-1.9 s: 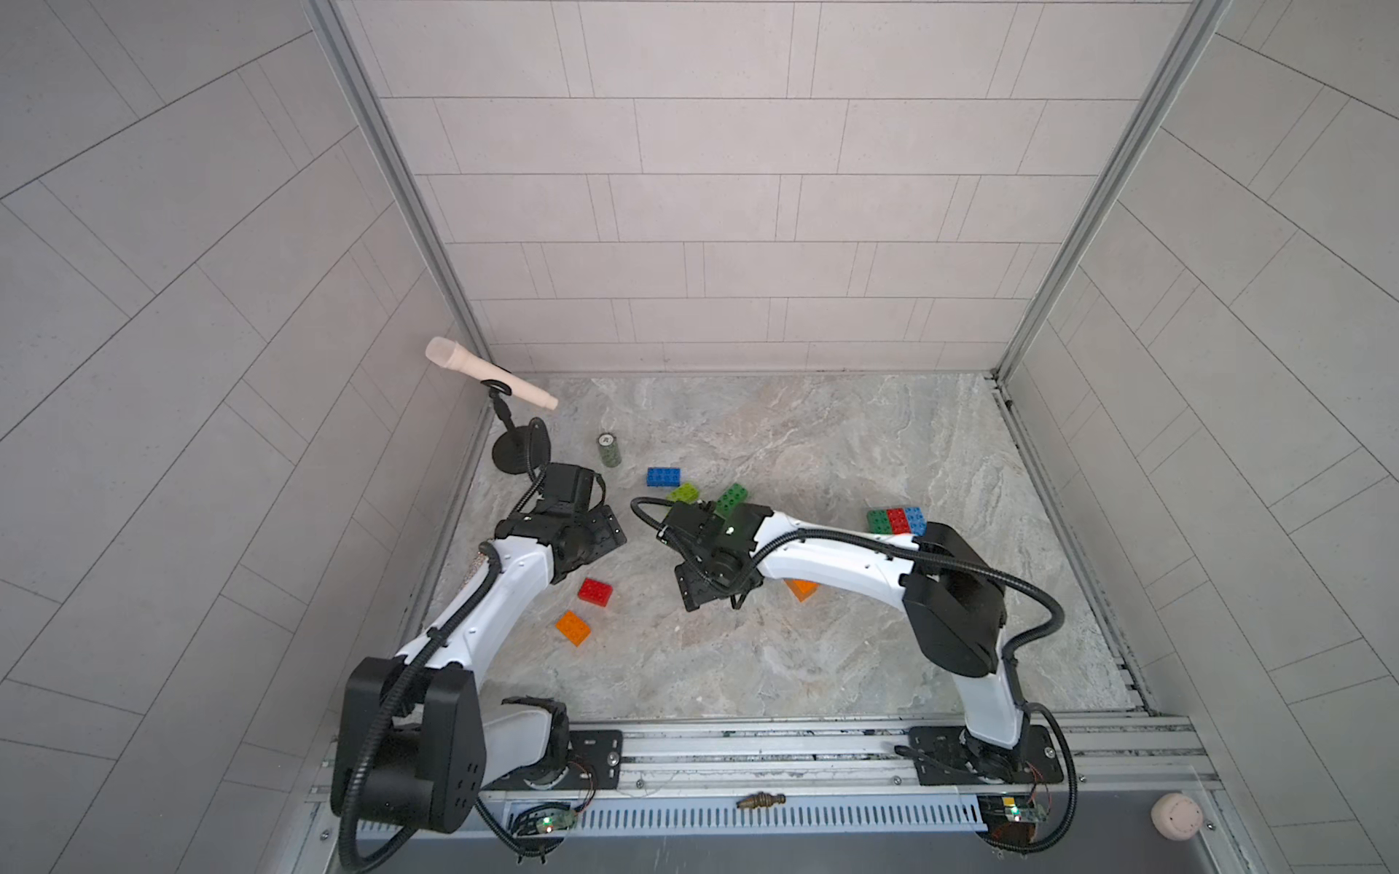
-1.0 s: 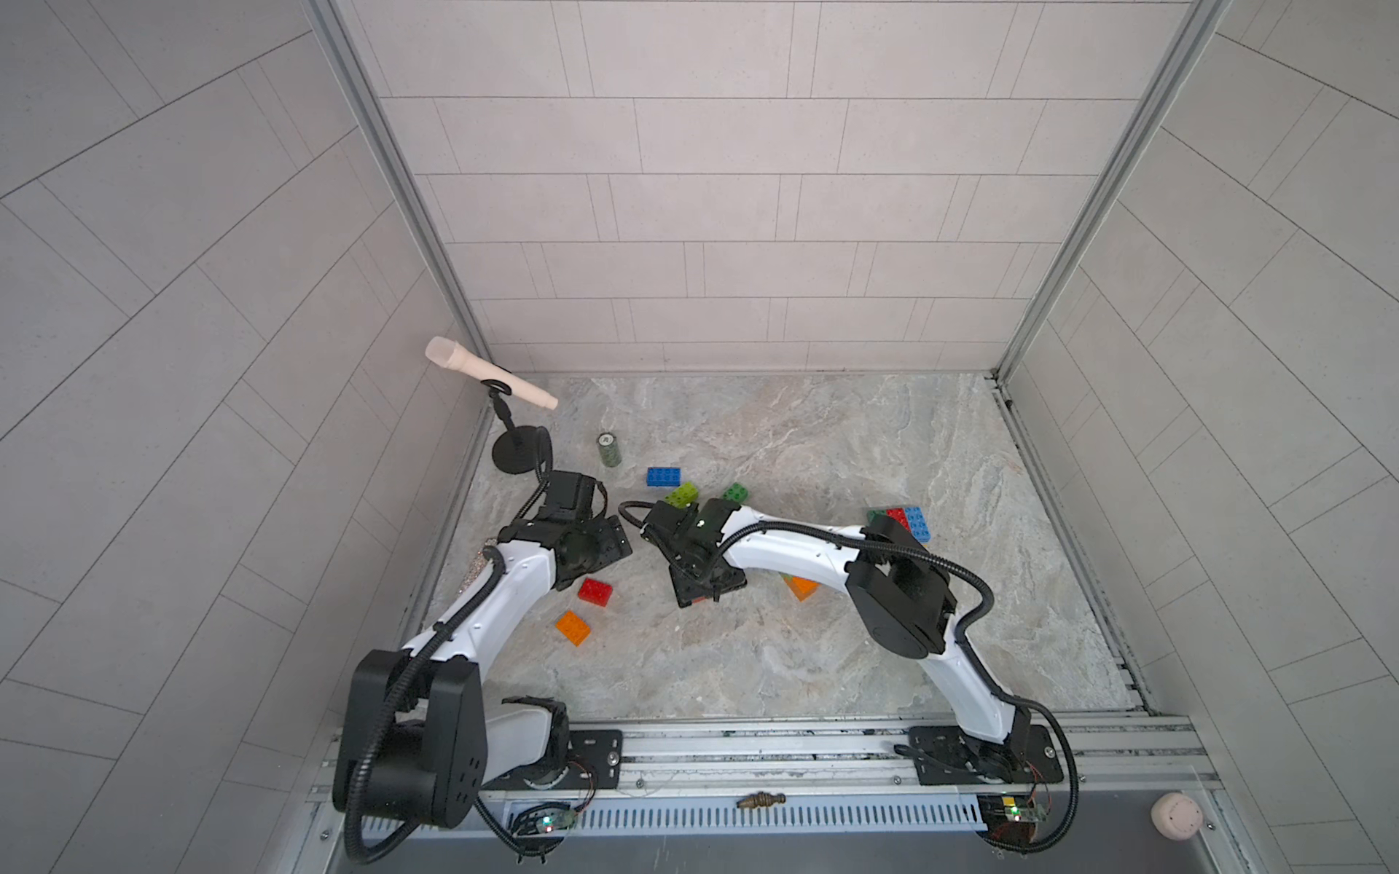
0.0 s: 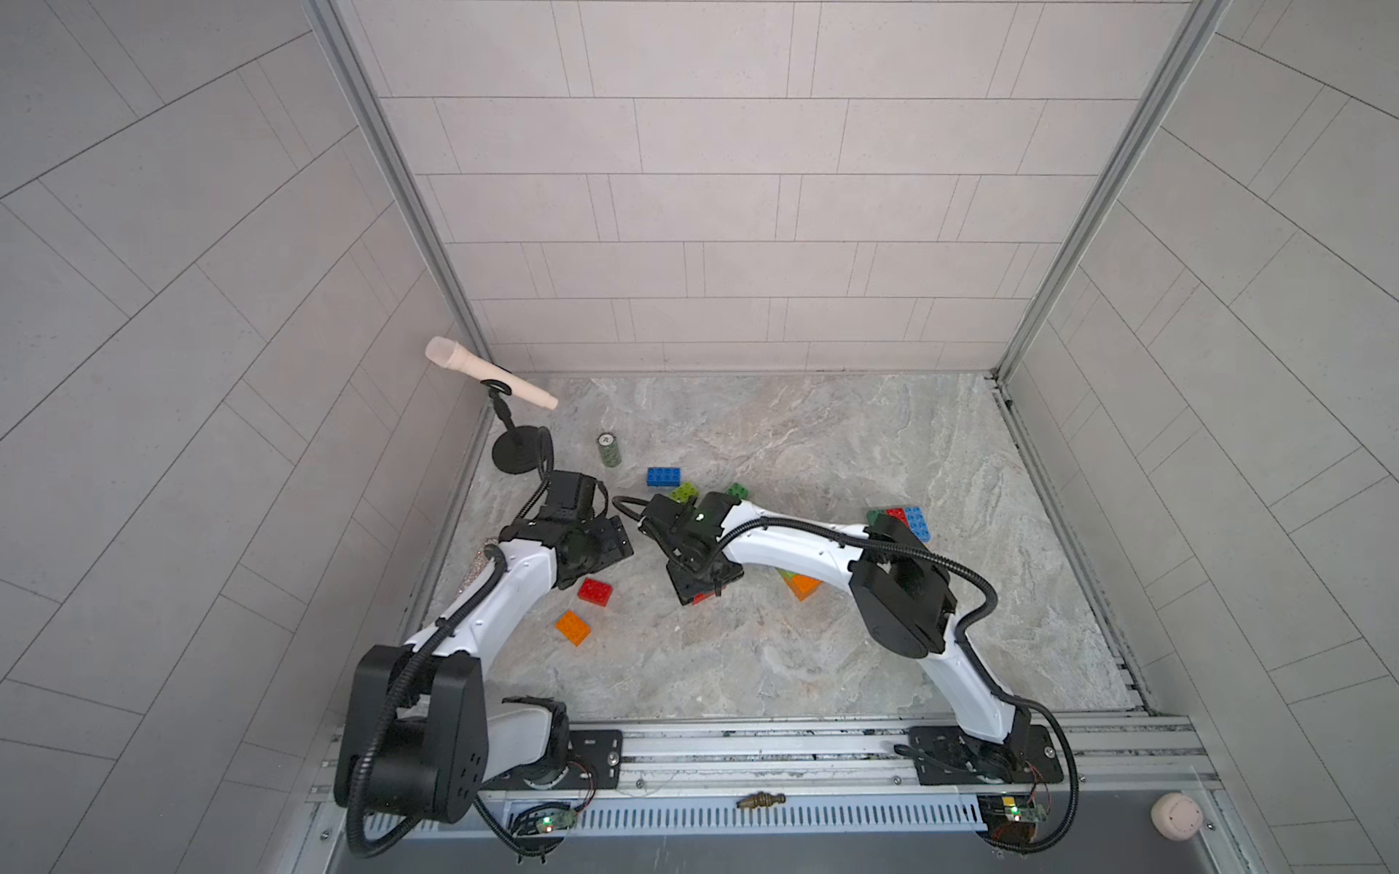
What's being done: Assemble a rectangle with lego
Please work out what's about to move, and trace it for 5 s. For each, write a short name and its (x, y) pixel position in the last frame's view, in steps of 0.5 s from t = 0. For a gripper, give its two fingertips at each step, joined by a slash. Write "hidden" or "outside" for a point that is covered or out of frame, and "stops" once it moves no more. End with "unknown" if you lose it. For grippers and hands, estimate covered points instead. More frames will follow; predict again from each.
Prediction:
long red brick: (704, 590) (740, 548) (785, 535) (790, 545) (790, 549) (789, 552) (787, 556) stops
left gripper: (627, 557)/(614, 533) (667, 557)/(664, 531) (706, 559)/(708, 533) (706, 561)/(708, 535) (706, 562)/(708, 535) (706, 562)/(708, 535) (697, 561)/(698, 535) (686, 560)/(685, 534) (676, 560)/(671, 533) (708, 562)/(704, 535) (759, 566)/(750, 542)
right gripper: (689, 597)/(721, 583) (729, 556)/(756, 540) (772, 542)/(800, 524) (777, 552)/(806, 534) (777, 556)/(806, 537) (776, 559)/(805, 539) (774, 564)/(799, 543) (771, 570)/(791, 548) (768, 576)/(784, 552) (780, 564)/(802, 544) (815, 581)/(818, 553)

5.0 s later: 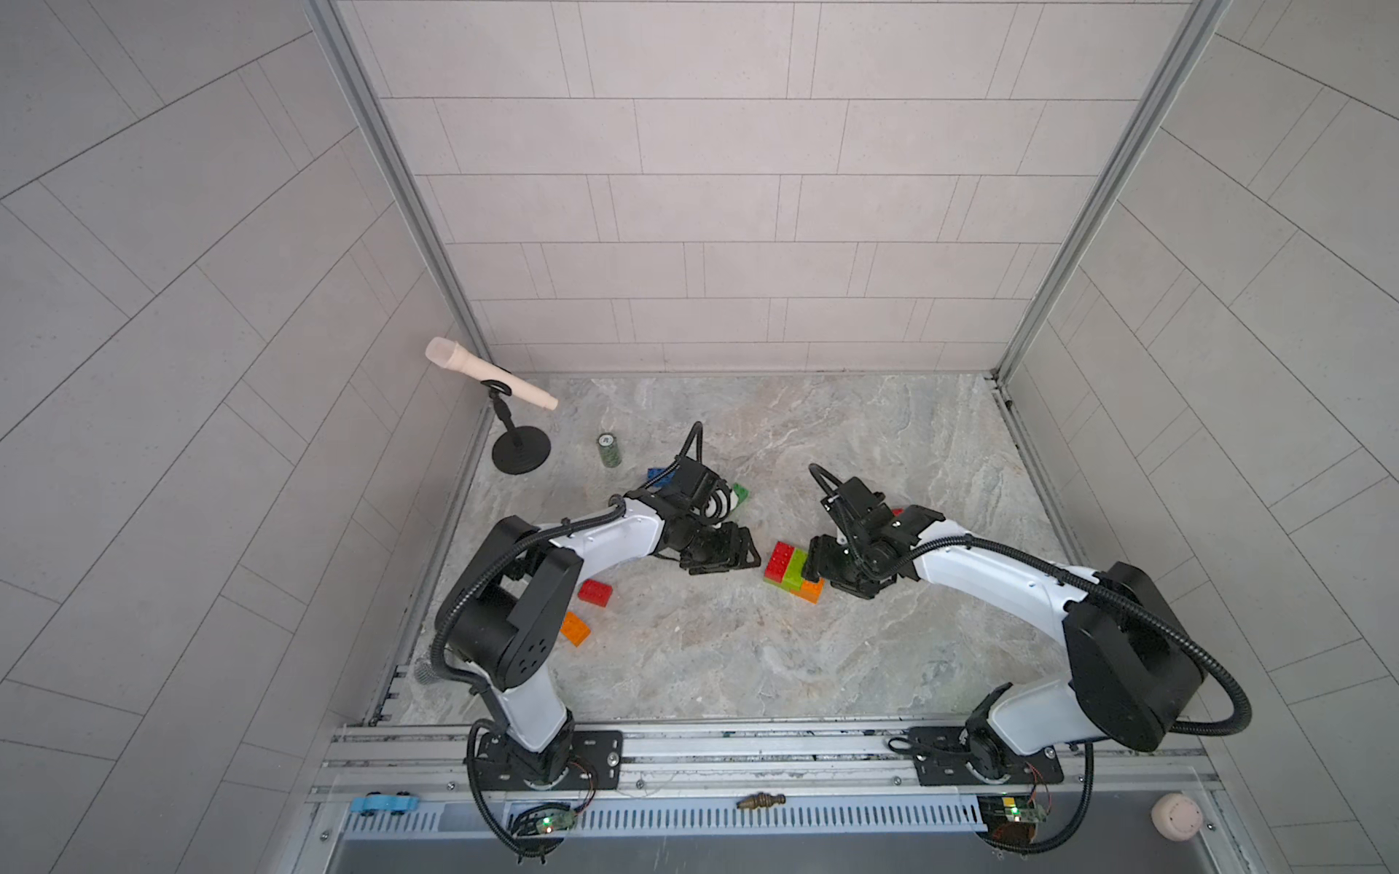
long red brick: (778, 562) (778, 572) (787, 574) (791, 576) (801, 558) (804, 542) hidden hidden hidden hidden hidden
lime and orange brick assembly: (796, 570) (798, 570) (807, 570) (810, 570) (819, 552) (823, 537) hidden hidden (822, 535) (822, 535) hidden
small red brick: (595, 590) (595, 590) hidden hidden hidden hidden hidden (595, 590) (597, 590) (617, 590) (677, 582)
left gripper: (759, 566)/(750, 542) (774, 568)/(767, 546) (788, 574)/(782, 552) (794, 578)/(788, 556) (805, 561)/(797, 540) (814, 542)/(805, 524) (750, 545)/(744, 524) (646, 564)/(652, 538) (584, 601)/(619, 578) (604, 600)/(633, 581) (659, 586)/(692, 567)
right gripper: (815, 581)/(818, 553) (824, 562)/(802, 542) (835, 563)/(815, 546) (840, 568)/(820, 551) (849, 556)/(830, 537) (855, 544)/(834, 524) (820, 555)/(806, 531) (769, 572)/(764, 541) (748, 571)/(741, 540) (751, 571)/(744, 539) (768, 567)/(761, 535)

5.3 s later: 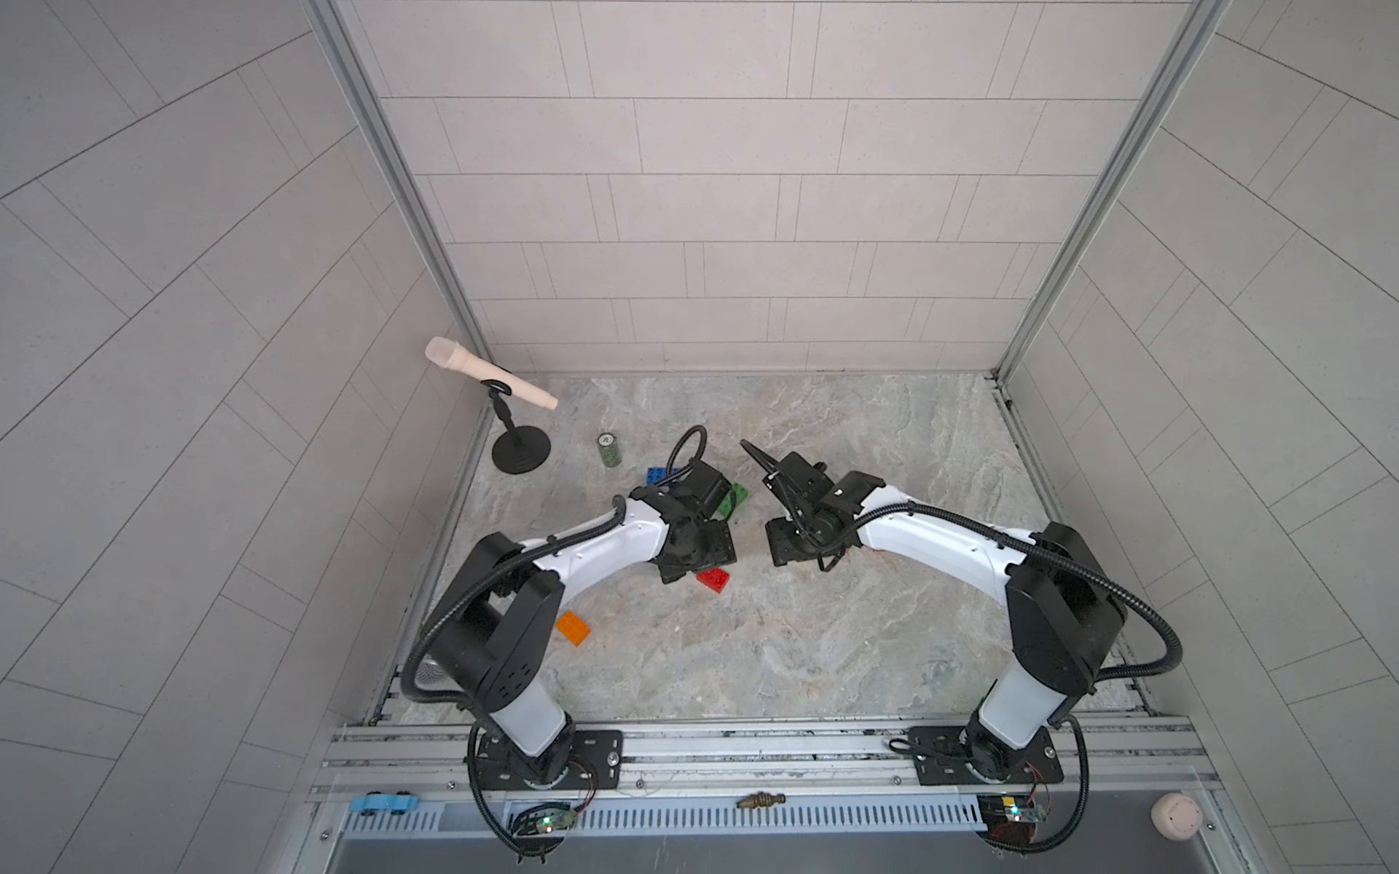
small orange brick: (573, 627) (573, 627) (580, 626) (586, 625) hidden (754, 594) (754, 594) (754, 594) hidden hidden hidden
left gripper: (693, 577)/(728, 559) (589, 629)/(626, 603) (568, 639)/(600, 614) (619, 627)/(647, 604) (722, 608)/(751, 583) (739, 607)/(778, 575) (687, 572)/(698, 544) (645, 544)/(634, 520) (643, 544)/(633, 520) (637, 542)/(626, 519) (630, 540)/(619, 518)
right gripper: (778, 564)/(772, 533) (745, 581)/(737, 550) (739, 586)/(730, 555) (767, 571)/(761, 540) (824, 542)/(822, 512) (824, 562)/(820, 529) (786, 585)/(774, 557) (757, 603)/(737, 580) (757, 604)/(735, 584) (749, 606)/(728, 586) (742, 609)/(720, 589)

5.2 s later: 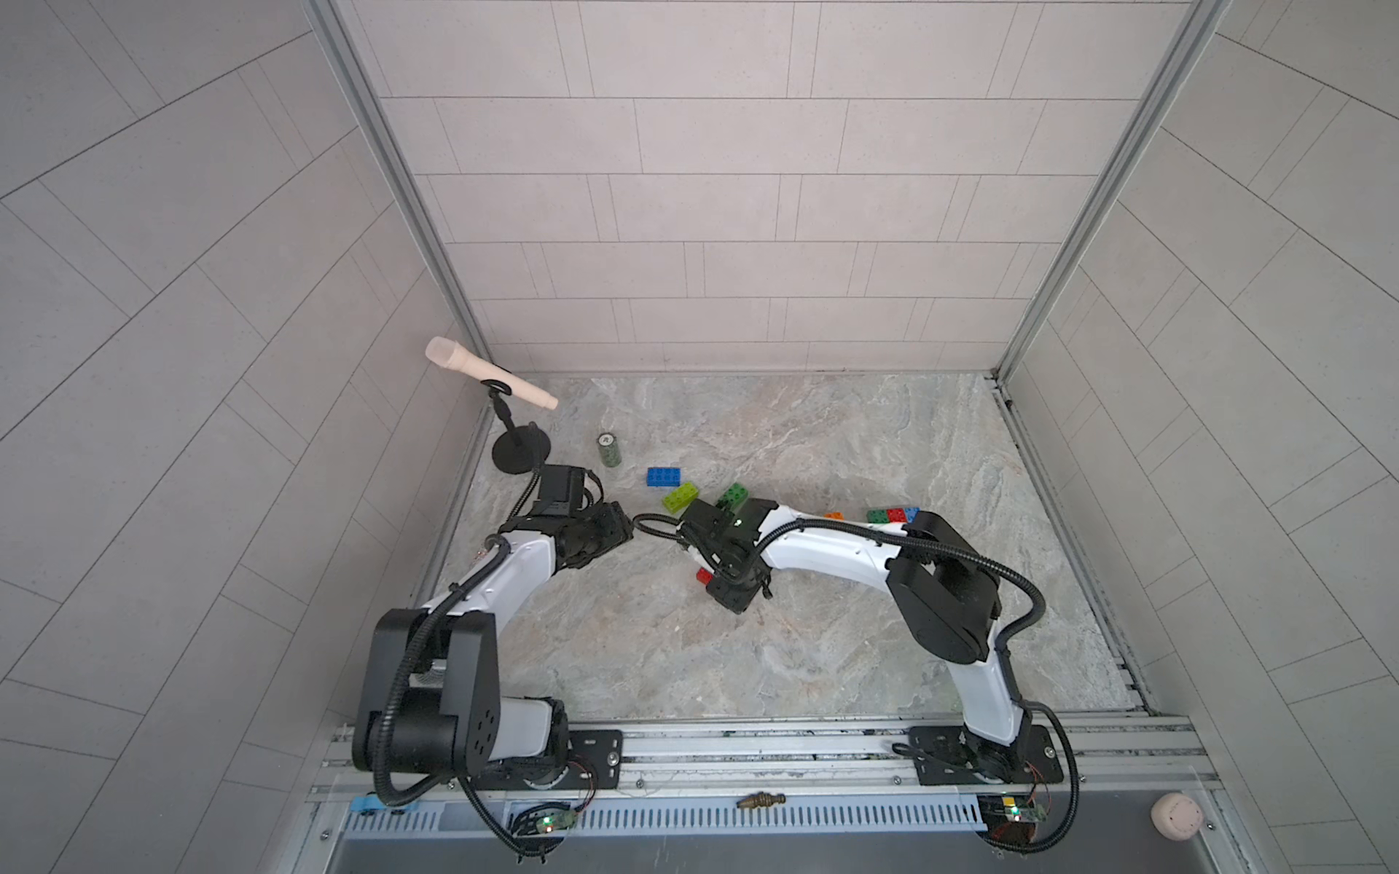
left gripper: (627, 540)/(616, 518) (627, 540)/(616, 518) (629, 540)/(618, 518) (636, 536)/(626, 514) (667, 541)/(664, 515) (673, 542)/(671, 516) (679, 551)/(679, 523) (685, 562)/(688, 531) (692, 572)/(698, 540) stops
right gripper: (739, 610)/(717, 590) (735, 606)/(713, 586) (731, 605)/(709, 586) (727, 593)/(707, 572) (724, 534)/(710, 512) (725, 520)/(712, 499) (744, 549)/(730, 526) (766, 584)/(751, 560) (789, 620)/(772, 594) stops

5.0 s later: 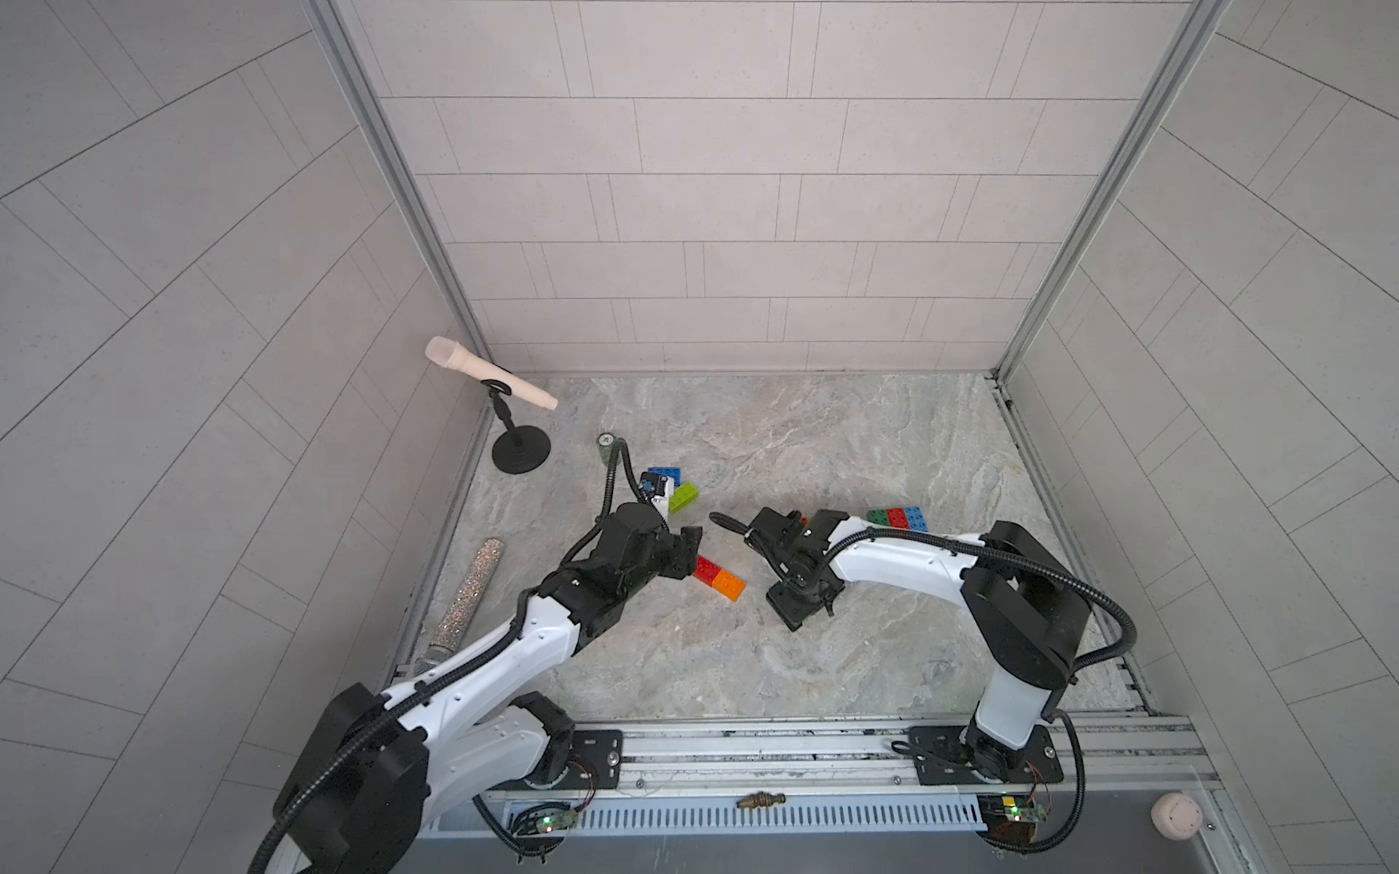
left gripper: (693, 575)/(699, 540) (660, 570)/(662, 535) (640, 575)/(634, 546) (640, 575)/(634, 546) (640, 576)/(634, 546) (640, 577)/(634, 546) (635, 574)/(629, 542) (631, 571)/(624, 538) (625, 564)/(619, 531) (603, 520)/(592, 489) (610, 513)/(599, 483)
right gripper: (794, 627)/(776, 601) (759, 601)/(739, 577) (724, 579)/(702, 559) (721, 577)/(699, 558) (720, 579)/(698, 559) (719, 579)/(697, 559) (719, 579)/(697, 559) (719, 579)/(697, 559) (719, 579)/(697, 559) (726, 583)/(704, 564) (724, 568)/(702, 546)

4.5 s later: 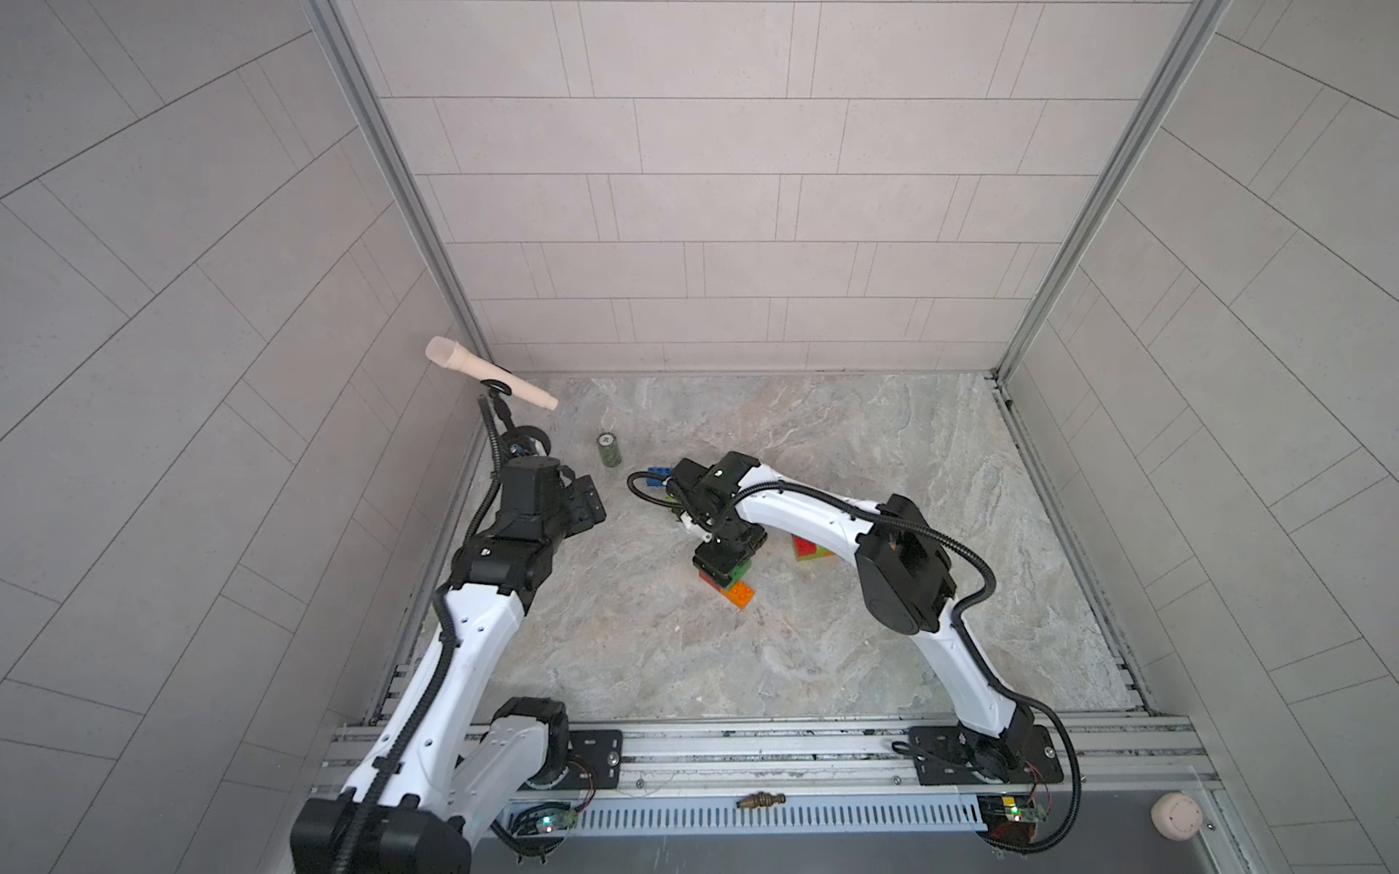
lime green brick: (680, 498) (680, 498) (680, 498) hidden hidden hidden (724, 520) (724, 521) (722, 525) (719, 530) (715, 536)
left gripper: (603, 520)/(592, 489) (610, 513)/(599, 483) (673, 515)/(678, 486) (670, 508)/(691, 496) (683, 515)/(707, 503) (695, 521)/(721, 506) (669, 525)/(686, 503) (643, 536)/(640, 505) stops
right gripper: (726, 583)/(704, 564) (724, 568)/(702, 546) (757, 527)/(744, 501) (764, 534)/(751, 508) (765, 535)/(752, 509) (762, 532)/(748, 506) (743, 529)/(727, 506) (722, 531)/(702, 510) (717, 532)/(697, 512) (712, 541)/(691, 521) (707, 549)/(685, 529)

